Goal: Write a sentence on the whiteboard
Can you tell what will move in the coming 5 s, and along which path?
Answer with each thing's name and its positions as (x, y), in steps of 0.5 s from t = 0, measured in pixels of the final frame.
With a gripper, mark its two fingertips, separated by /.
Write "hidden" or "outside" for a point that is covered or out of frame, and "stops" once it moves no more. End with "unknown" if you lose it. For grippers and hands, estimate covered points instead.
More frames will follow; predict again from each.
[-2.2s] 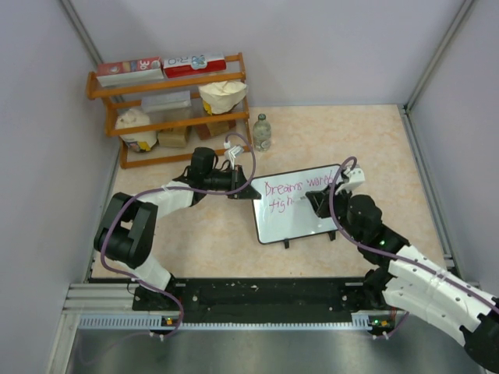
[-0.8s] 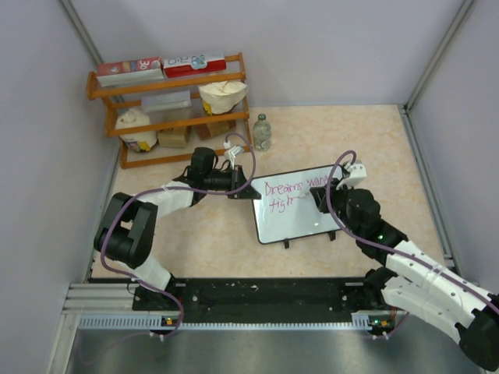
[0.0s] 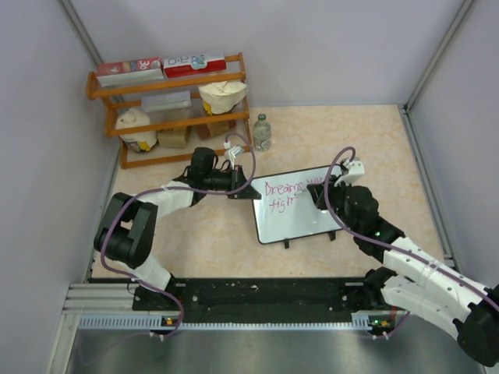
pink marker pen: (314, 186) (314, 190) (314, 194) (316, 194) (318, 191) (320, 192) (320, 194) (319, 189) (318, 187) (318, 189) (319, 192)
robot's right gripper: (310, 184)/(311, 184) (309, 188)/(311, 188) (309, 193)/(311, 193) (311, 193)/(313, 193) (315, 188)/(316, 188) (315, 190)/(316, 190) (316, 193)/(317, 193) (315, 187)/(316, 187) (312, 186)/(314, 186) (314, 188)/(315, 188) (315, 191)/(316, 191)

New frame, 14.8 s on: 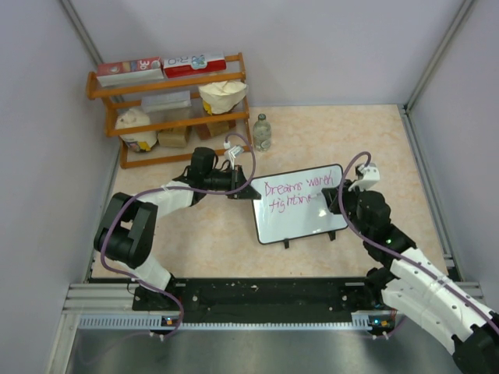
pink marker pen: (329, 190) (330, 194) (330, 190) (330, 191) (330, 196) (326, 198) (330, 193) (339, 187) (343, 187) (341, 185) (339, 188)
robot's right gripper: (325, 189)/(326, 189) (326, 193)/(327, 193) (325, 188)/(327, 188) (326, 187)/(327, 187) (326, 195)/(327, 195) (321, 198)/(323, 198) (320, 195)/(322, 195) (337, 185)/(339, 185) stops

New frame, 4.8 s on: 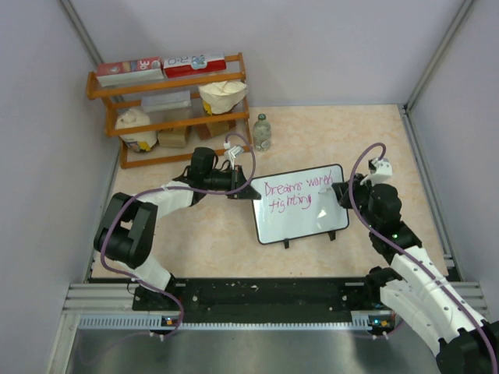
pink marker pen: (339, 185) (338, 192) (336, 199) (335, 193) (340, 190) (341, 190) (342, 190) (343, 193) (343, 194) (343, 192) (343, 189)
robot's right gripper: (335, 184)/(336, 184) (334, 191)/(335, 192) (331, 197)/(332, 197) (330, 190)/(331, 190) (335, 188)/(337, 188) (340, 187)/(342, 187) (340, 187)/(341, 187) (337, 192)/(339, 192) (340, 191)/(342, 191) (339, 185)/(340, 186) (340, 186)/(341, 186)

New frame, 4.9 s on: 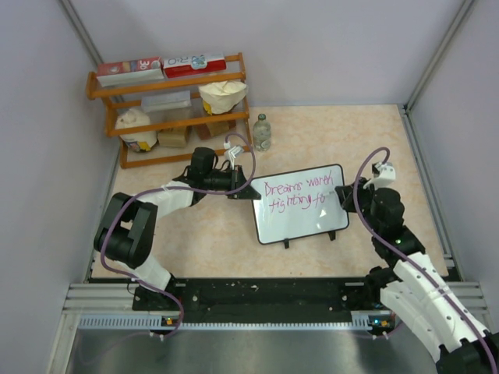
pink marker pen: (343, 189) (345, 189) (347, 189) (348, 189) (347, 195) (348, 190) (349, 189) (350, 192) (356, 197) (347, 215) (327, 240)
robot's left gripper: (259, 197)/(259, 197) (259, 197)/(259, 197) (259, 197)/(259, 197) (259, 197)/(259, 197) (259, 197)/(259, 197) (259, 197)/(259, 197) (259, 197)/(259, 197) (259, 197)/(259, 197) (256, 194)/(259, 194) (241, 184)/(256, 190) (230, 177)/(247, 185)
robot's right gripper: (338, 187)/(340, 187) (341, 187)/(342, 187) (342, 186)/(344, 187) (343, 187)/(345, 187) (343, 193)/(344, 193) (343, 188)/(345, 188) (345, 186)/(347, 187) (346, 189)/(348, 189) (348, 187)/(350, 187) (341, 211)/(342, 211) (324, 241)/(325, 242)

